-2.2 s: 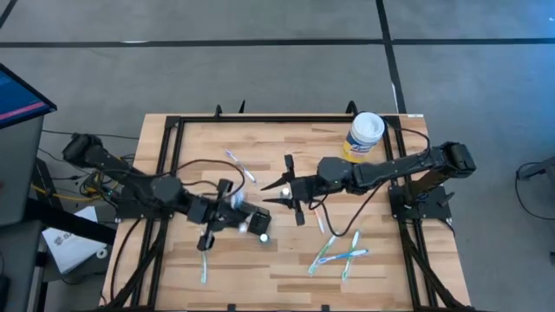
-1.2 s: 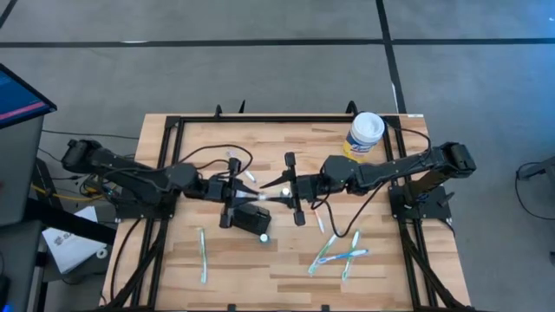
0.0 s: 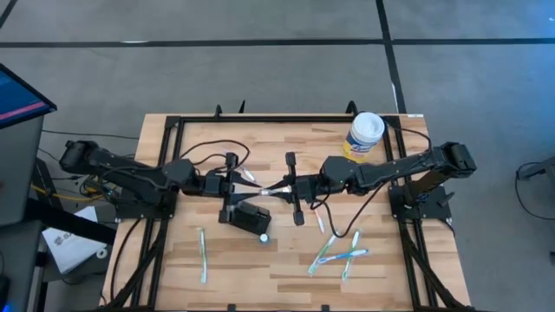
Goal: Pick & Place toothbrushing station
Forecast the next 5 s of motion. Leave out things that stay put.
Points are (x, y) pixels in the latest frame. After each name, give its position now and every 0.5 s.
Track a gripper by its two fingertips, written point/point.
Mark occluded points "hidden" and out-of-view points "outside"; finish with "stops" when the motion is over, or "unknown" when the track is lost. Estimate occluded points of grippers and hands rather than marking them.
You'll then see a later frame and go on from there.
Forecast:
small white toothpaste tube: (265, 193) (265, 193) (262, 202) (259, 211) (257, 218) stops
robot's left gripper: (261, 186)/(261, 192) (245, 188)/(244, 193) (234, 191)/(233, 196) stops
robot's right gripper: (260, 195)/(260, 195) (261, 194)/(261, 194) (264, 197)/(264, 197) (255, 209)/(255, 209) (253, 216)/(253, 216) (252, 216)/(252, 216) (254, 216)/(254, 216) (252, 217)/(252, 217) stops

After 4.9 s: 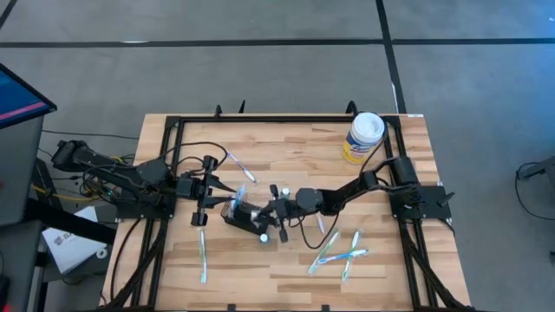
robot's left gripper: (236, 193)/(235, 199) (236, 193)/(235, 199) (236, 193)/(236, 199) (236, 193)/(235, 199) (238, 199)/(237, 204) (228, 228)/(226, 231) (221, 252)/(221, 252) (211, 251)/(211, 251) (205, 254)/(205, 254) (203, 261)/(203, 261) (203, 263)/(203, 263)
robot's right gripper: (253, 220)/(253, 217) (253, 222)/(252, 214) (256, 224)/(254, 214) (264, 219)/(262, 208) (277, 213)/(276, 203) (279, 203)/(278, 194) stops

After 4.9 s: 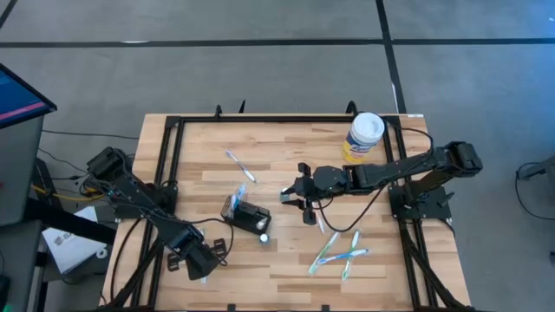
green and white toothbrush: (203, 256) (203, 256) (203, 256) (203, 256) (203, 255) (205, 256) (212, 259) (218, 257) (217, 243) (217, 226) (217, 214)
robot's left gripper: (203, 263)/(203, 263) (205, 264)/(204, 264) (208, 261)/(202, 264) (208, 262)/(203, 264) (206, 262)/(204, 262) (206, 262)/(206, 262) (214, 265)/(214, 265) (220, 263)/(220, 263) (214, 242)/(214, 242) (216, 225)/(216, 225) (216, 211)/(216, 211)

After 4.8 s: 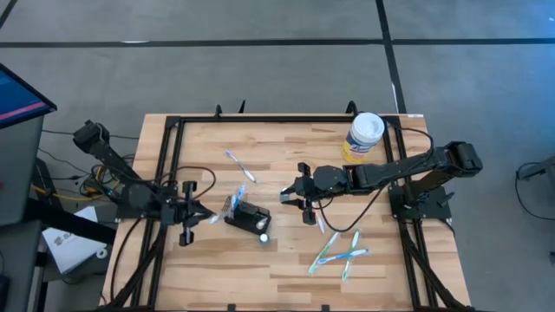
green and white toothbrush: (217, 217) (218, 210) (220, 209) (222, 208) stops
robot's left gripper: (216, 216)/(216, 216) (218, 207)/(218, 207) (219, 204)/(219, 204) (221, 204)/(221, 204) (224, 205)/(224, 205) (224, 205)/(224, 205) (228, 203)/(228, 203) (225, 202)/(225, 202) stops

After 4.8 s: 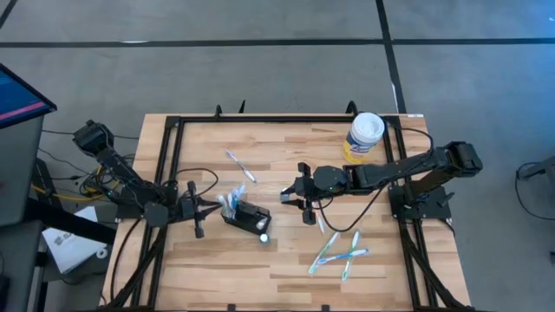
robot's left gripper: (222, 204)/(222, 205) (220, 205)/(221, 210) (217, 200)/(218, 206) (210, 186)/(212, 191) (210, 170)/(213, 174) (218, 154)/(219, 156) (224, 150)/(225, 152) (232, 137)/(232, 139) (238, 147)/(238, 149) (242, 153)/(240, 158) (237, 157)/(234, 163)

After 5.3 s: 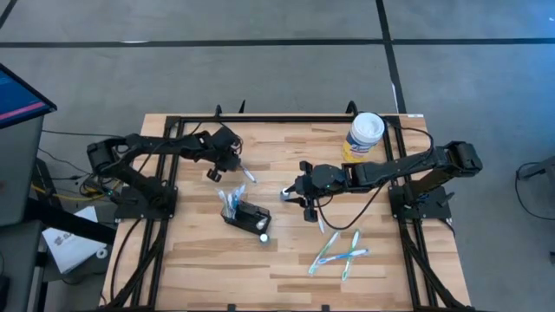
purple and white toothbrush: (241, 166) (240, 165) (240, 164) (239, 162) (238, 158) (235, 145) (235, 150) (238, 168) (240, 185) (244, 197) (242, 202)
robot's left gripper: (236, 159)/(233, 164) (235, 157)/(232, 162) (235, 157)/(232, 161) (236, 157)/(235, 159) (233, 154)/(233, 154) (231, 142)/(231, 142) (228, 135)/(228, 135) (230, 151)/(230, 151) (237, 178)/(237, 178) (241, 191)/(241, 191) (240, 195)/(240, 195)
robot's right gripper: (285, 200)/(285, 193) (285, 200)/(285, 193) (285, 200)/(285, 193) (285, 200)/(285, 193) (285, 200)/(285, 193) (284, 200)/(283, 192) (277, 196)/(277, 188) (272, 183)/(272, 175) (270, 181)/(270, 173) (254, 187)/(254, 180) (242, 195)/(241, 188)

